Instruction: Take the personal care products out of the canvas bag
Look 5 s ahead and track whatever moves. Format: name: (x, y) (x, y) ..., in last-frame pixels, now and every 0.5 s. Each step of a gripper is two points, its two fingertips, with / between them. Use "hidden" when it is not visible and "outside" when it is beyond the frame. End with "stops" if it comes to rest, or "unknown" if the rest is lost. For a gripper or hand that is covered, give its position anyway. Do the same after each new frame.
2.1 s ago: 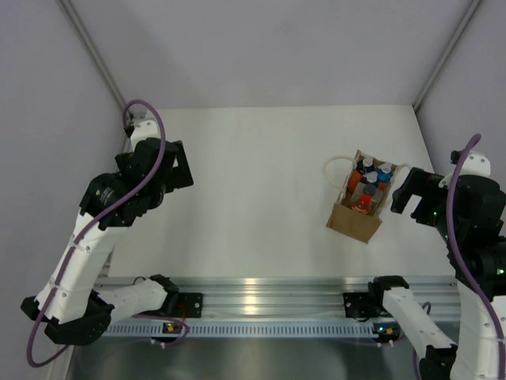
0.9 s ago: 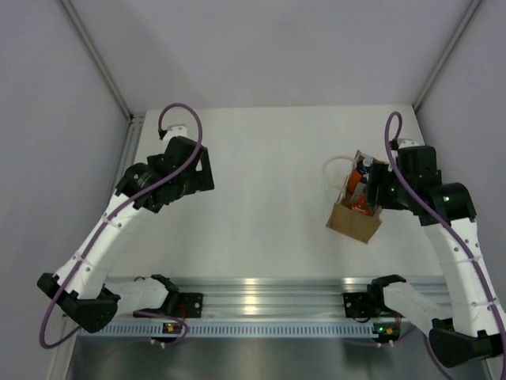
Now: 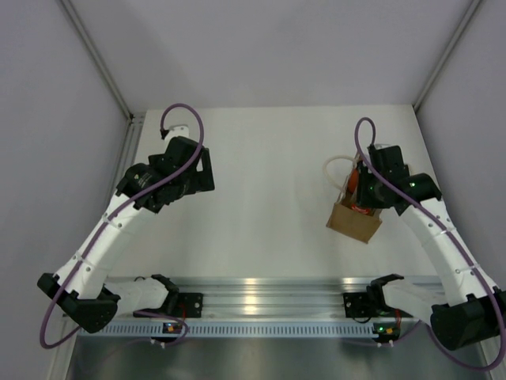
yellow dish soap bottle with red cap: (357, 213) (357, 213) (357, 212) (359, 206) (362, 194) (362, 181) (346, 176) (313, 176) (274, 168) (257, 167) (250, 168)
robot's left gripper: (173, 184)/(206, 180) (173, 184)/(206, 180) (173, 185)/(206, 181) (173, 185)/(206, 181) (173, 185)/(206, 181) (171, 186)/(204, 181) (170, 187)/(203, 182) (168, 191)/(201, 185) (168, 194)/(200, 188) (169, 195)/(201, 189) (171, 196)/(204, 190)
robot's right gripper: (358, 201)/(369, 202) (359, 199)/(368, 199) (358, 198)/(366, 198) (362, 186)/(371, 186) (367, 169)/(377, 169) (369, 151)/(379, 151) (349, 149)/(359, 148) (309, 154)/(318, 152) (268, 147)/(276, 144) (244, 154)/(251, 151) (237, 150)/(253, 142)

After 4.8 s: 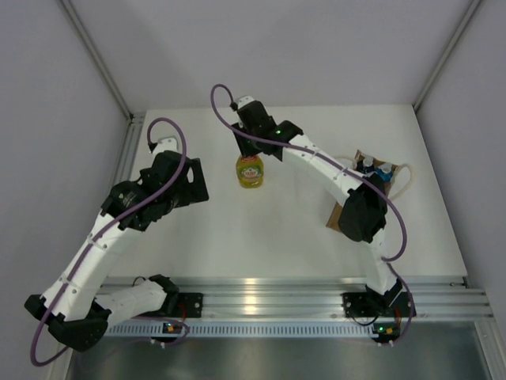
robot's left gripper: (170, 196)/(203, 189) (187, 195)/(218, 190) (204, 195)/(234, 192) (205, 197)/(234, 195) (203, 197)/(233, 197) (200, 196)/(230, 197) stops
robot's right gripper: (242, 151)/(251, 147) (258, 130)/(279, 125) (355, 161)/(378, 164) (360, 182)/(385, 188) (359, 191)/(384, 184) (357, 198)/(376, 186) (357, 201)/(374, 188) (355, 202)/(369, 192) (355, 208)/(367, 201) (356, 207)/(367, 202) (357, 194)/(369, 191)

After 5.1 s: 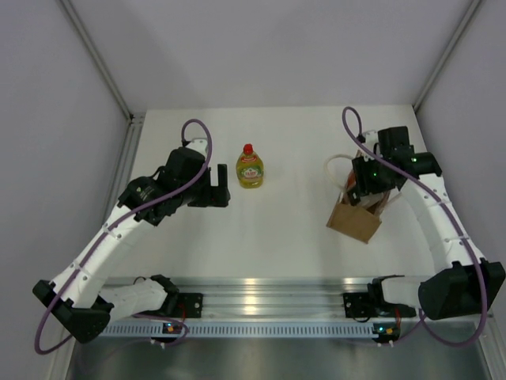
clear rectangular bottle with dark cap: (364, 196) (370, 183) (365, 165) (333, 163) (302, 167) (293, 168) (291, 172) stops
robot's left gripper: (198, 195)/(229, 196) (198, 195)/(228, 196) (196, 195)/(226, 196) (193, 196)/(224, 196) (191, 197)/(221, 196) (191, 197)/(221, 196) (190, 197)/(221, 196) (190, 197)/(221, 196) (195, 197)/(226, 196) (204, 190)/(234, 188) (208, 190)/(238, 187)
robot's right gripper: (359, 191)/(371, 188) (367, 176)/(381, 173) (364, 156)/(378, 155) (333, 152)/(345, 152) (297, 157)/(309, 155) (287, 163)/(298, 160) (286, 168)/(298, 165) (279, 159)/(298, 154) (286, 141)/(308, 136) (347, 146)/(382, 150) (364, 176)/(387, 179)

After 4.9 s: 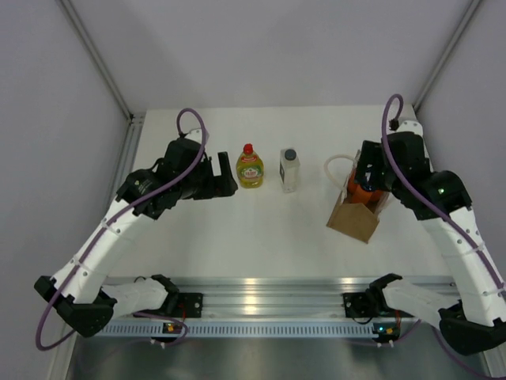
robot's left gripper: (206, 189)/(236, 186) (206, 191)/(236, 189) (204, 193)/(234, 192) (202, 194)/(233, 193) stops
robot's right gripper: (360, 171)/(391, 176) (372, 176)/(390, 180) (373, 165)/(384, 172) (372, 165)/(380, 172) (372, 168)/(379, 175) (370, 171)/(376, 177) (371, 172)/(376, 177) stops

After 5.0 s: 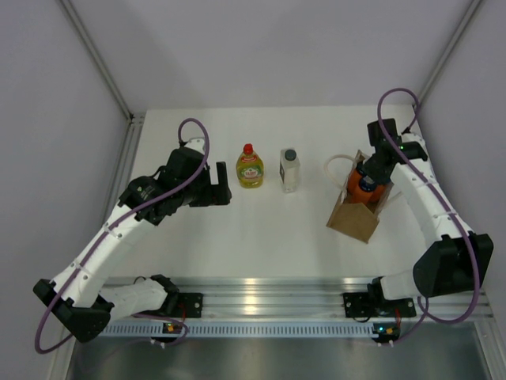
orange pump bottle with navy top: (363, 190) (362, 191) (362, 188) (363, 176) (359, 161) (335, 159) (310, 171) (298, 194) (295, 200) (294, 203) (293, 204)
robot's right gripper: (371, 175)/(374, 178) (370, 176)/(374, 179) (369, 174)/(373, 176) (372, 157)/(377, 158) (366, 129)/(371, 130) (340, 127)/(345, 127) (309, 152)/(314, 152) (297, 176)/(301, 175) (294, 187)/(299, 186) (288, 177)/(305, 174) (362, 158)/(377, 162)

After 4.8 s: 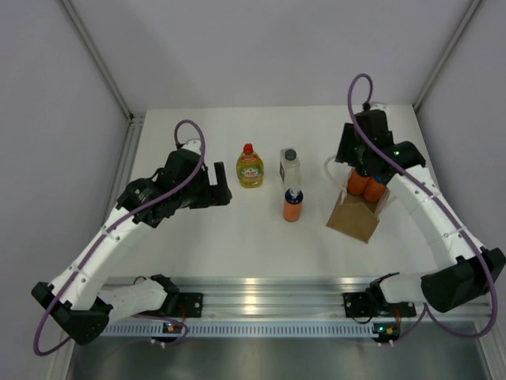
orange pump bottle with navy top: (360, 177) (360, 177) (360, 177) (360, 177) (360, 177) (360, 177) (360, 177) (363, 172) (367, 165) (369, 159) (347, 160)
robot's left gripper: (200, 198)/(230, 195) (208, 198)/(237, 194) (209, 198)/(238, 195) (209, 198)/(238, 196) (215, 198)/(243, 198) (226, 201)/(253, 202) (227, 199)/(254, 200) (226, 199)/(253, 200) (225, 200)/(252, 201) stops
robot's right gripper: (340, 155)/(358, 158) (367, 164)/(380, 165) (363, 164)/(373, 163) (364, 165)/(371, 163) (366, 163)/(370, 162) (366, 163)/(370, 163) (365, 161)/(369, 161) (370, 154)/(374, 153) (375, 145)/(380, 145) (379, 137)/(384, 137) (357, 139)/(362, 138)

